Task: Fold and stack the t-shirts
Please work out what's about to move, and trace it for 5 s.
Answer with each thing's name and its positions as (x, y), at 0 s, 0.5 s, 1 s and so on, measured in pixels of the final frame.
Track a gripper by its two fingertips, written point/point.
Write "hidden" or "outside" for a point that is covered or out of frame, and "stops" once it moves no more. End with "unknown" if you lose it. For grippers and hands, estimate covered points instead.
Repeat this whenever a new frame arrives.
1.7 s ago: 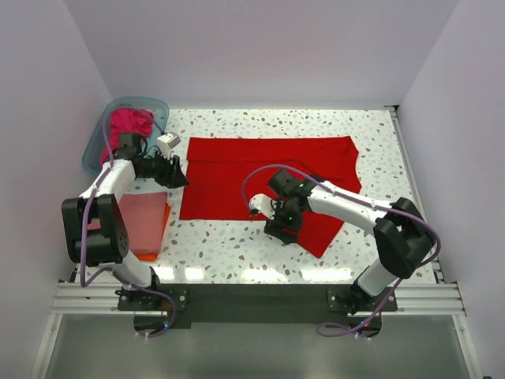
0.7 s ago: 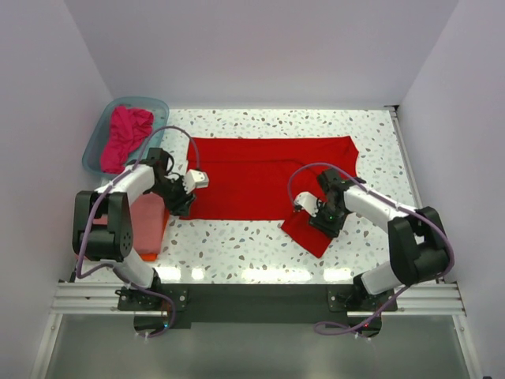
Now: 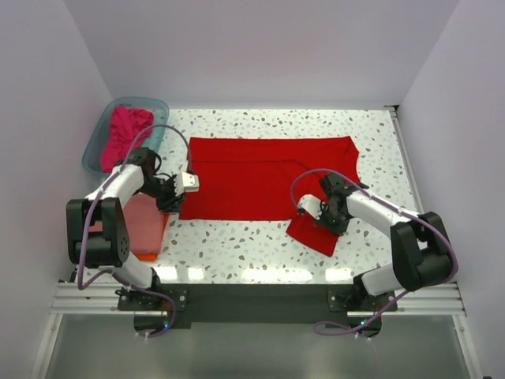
red t-shirt: (274, 183) (274, 183) (274, 184) (275, 188) (275, 186) (274, 178) (274, 173) stops
robot's left gripper: (181, 205)/(182, 212) (183, 217)/(183, 225) (184, 218)/(184, 221) (182, 222)/(182, 222) (179, 202)/(179, 202) (183, 183)/(183, 183) (185, 170)/(185, 170) (186, 172)/(186, 172) (187, 173)/(187, 173) (184, 161)/(190, 169) (182, 181)/(189, 186)
robot's right gripper: (335, 233)/(335, 233) (338, 233)/(338, 233) (339, 233)/(339, 233) (341, 233)/(341, 233) (346, 215)/(346, 215) (346, 189)/(346, 189) (340, 168)/(340, 168) (337, 162)/(337, 162) (336, 162)/(336, 162) (342, 160)/(349, 150) (348, 196)/(358, 192)

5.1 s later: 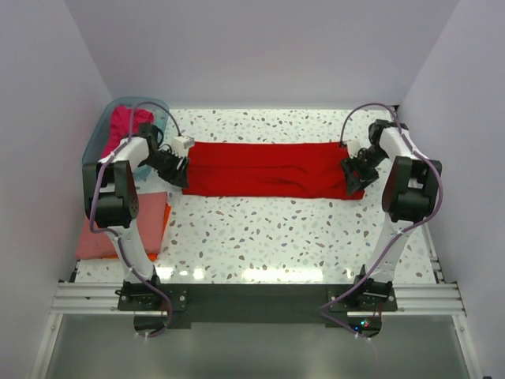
robot's left gripper: (180, 183)/(189, 187) (182, 188)/(190, 191) (186, 194)/(186, 194) (188, 198)/(192, 200) (247, 163)/(251, 172) (309, 194)/(309, 205) (316, 196)/(315, 207) (316, 198)/(314, 209) (314, 199)/(313, 209) (307, 189)/(306, 199) (315, 187)/(314, 197)
robot's right gripper: (348, 194)/(358, 190) (349, 195)/(356, 192) (363, 196)/(363, 196) (363, 206)/(370, 203) (357, 184)/(364, 183) (351, 186)/(357, 187) (354, 187)/(359, 187) (355, 185)/(357, 185) (349, 178)/(349, 178) (336, 161)/(336, 161) (334, 157)/(334, 157)

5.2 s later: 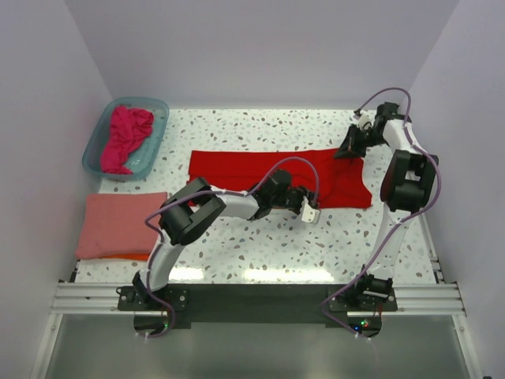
robot's left gripper: (319, 195)/(317, 205) (322, 198)/(320, 205) (325, 199)/(323, 206) (323, 194)/(321, 201) (320, 196)/(319, 199) (313, 184)/(313, 184) (306, 173)/(306, 174) (300, 167)/(300, 170) (275, 148)/(280, 157) (230, 159)/(233, 165) (211, 196)/(212, 202)
robot's right gripper: (334, 157)/(334, 157) (333, 159)/(333, 159) (333, 159)/(333, 159) (333, 160)/(333, 160) (333, 161)/(333, 161) (333, 160)/(333, 160) (331, 157)/(331, 157) (327, 150)/(330, 152) (335, 146)/(340, 147) (333, 181)/(336, 180) (337, 184)/(339, 184)

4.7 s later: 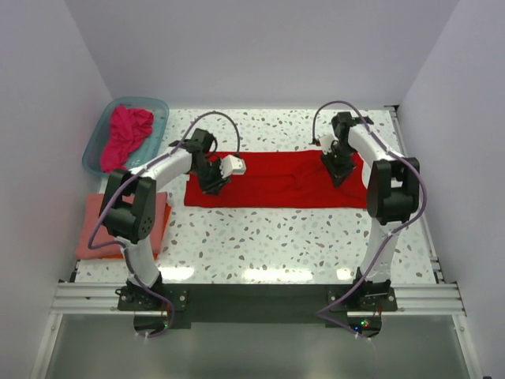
red t-shirt: (279, 179) (271, 169) (280, 187) (282, 193) (282, 193) (275, 210) (273, 217) (277, 202) (282, 192) (277, 187) (270, 181)
robot's left gripper: (217, 188)/(219, 194) (215, 195)/(215, 201) (266, 240)/(265, 245) (265, 185)/(267, 191) (246, 196)/(247, 200) (244, 236)/(245, 241) (246, 174)/(250, 179) (229, 155)/(235, 157) (246, 152)/(249, 153) (247, 143)/(250, 144) (238, 135)/(249, 141)
robot's right gripper: (335, 186)/(337, 185) (335, 168)/(336, 168) (337, 135)/(341, 132) (337, 138)/(342, 135) (332, 162)/(335, 161) (330, 161)/(333, 160) (314, 170)/(315, 169) (299, 137)/(299, 137) (295, 130)/(297, 129) (303, 160)/(304, 159) (300, 161)/(304, 156)

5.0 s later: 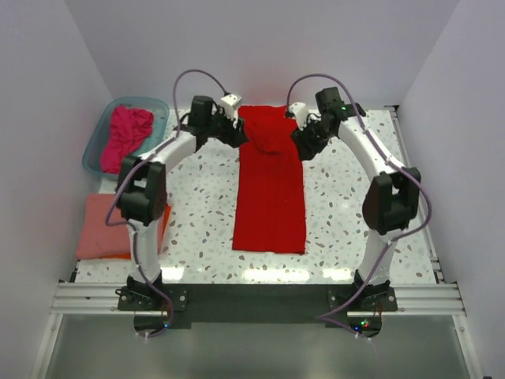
red t-shirt: (270, 180) (270, 180) (270, 180) (270, 180) (270, 181) (268, 183) (268, 172) (268, 163) (268, 159) (269, 155) (269, 153)
robot's left gripper: (236, 130)/(249, 138) (227, 145)/(236, 174) (239, 239)/(235, 256) (239, 241)/(235, 254) (240, 245)/(239, 246) (241, 253)/(241, 253) (243, 214)/(243, 214) (246, 179)/(246, 179) (245, 166)/(245, 166) (245, 163)/(245, 163) (245, 158)/(245, 158)
robot's right gripper: (299, 158)/(306, 151) (295, 181)/(299, 159) (302, 253)/(300, 242) (302, 257)/(297, 245) (296, 247)/(296, 247) (294, 250)/(294, 250) (291, 216)/(291, 216) (287, 180)/(287, 180) (290, 166)/(290, 166) (292, 162)/(292, 162) (292, 156)/(292, 156)

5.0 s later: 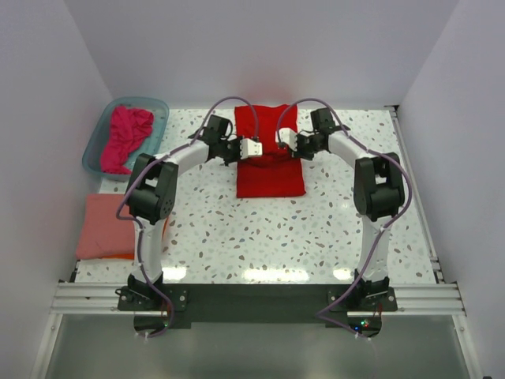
red t-shirt: (269, 152) (269, 149) (269, 148) (269, 148) (269, 149) (267, 147) (264, 139) (262, 180) (264, 200) (262, 204) (259, 224)
robot's left gripper: (245, 158)/(245, 158) (245, 149)/(245, 149) (238, 138)/(242, 150) (242, 168)/(244, 183) (246, 182)/(247, 197) (246, 187)/(246, 187) (236, 166)/(236, 166) (232, 212)/(232, 212) (236, 177)/(236, 177) (240, 177)/(240, 179) (230, 202)/(230, 209)
robot's right gripper: (292, 155)/(292, 155) (292, 147)/(292, 147) (294, 150)/(296, 136) (303, 178)/(302, 167) (300, 192)/(297, 182) (298, 190)/(298, 190) (293, 164)/(293, 164) (300, 209)/(300, 209) (298, 183)/(298, 183) (294, 179)/(294, 179) (293, 209)/(292, 200)

